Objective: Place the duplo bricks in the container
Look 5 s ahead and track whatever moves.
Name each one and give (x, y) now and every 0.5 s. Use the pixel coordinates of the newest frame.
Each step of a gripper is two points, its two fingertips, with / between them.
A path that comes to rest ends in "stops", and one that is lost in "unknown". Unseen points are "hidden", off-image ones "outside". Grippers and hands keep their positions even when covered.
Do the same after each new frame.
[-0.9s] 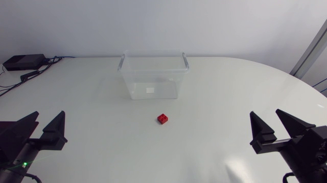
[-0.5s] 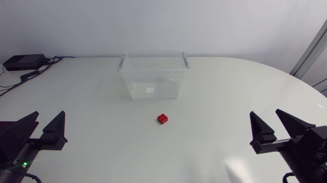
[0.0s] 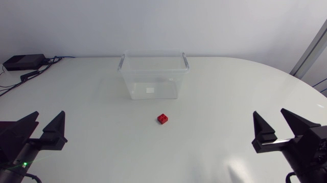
red duplo brick: (162, 119) (162, 119) (162, 119) hidden hidden hidden hidden hidden hidden hidden (175, 69)
robot's right gripper: (250, 114)/(279, 112) (224, 127)/(245, 116) (196, 131)/(212, 118) (183, 128)/(197, 116) (165, 123)/(179, 112) (156, 123)/(171, 113) (156, 124)/(171, 113) (155, 125)/(170, 115) (159, 124)/(167, 118) (163, 122)/(168, 118) (168, 96)/(175, 93)

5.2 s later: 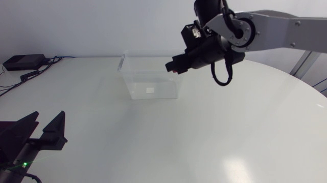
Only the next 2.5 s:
red duplo brick: (175, 69) (160, 87) (158, 86) stops
robot's right gripper: (174, 71)/(181, 69) (162, 62)/(178, 58) (190, 53)/(214, 48) (223, 68)/(251, 62) (247, 100)/(277, 92) (253, 110)/(282, 108)

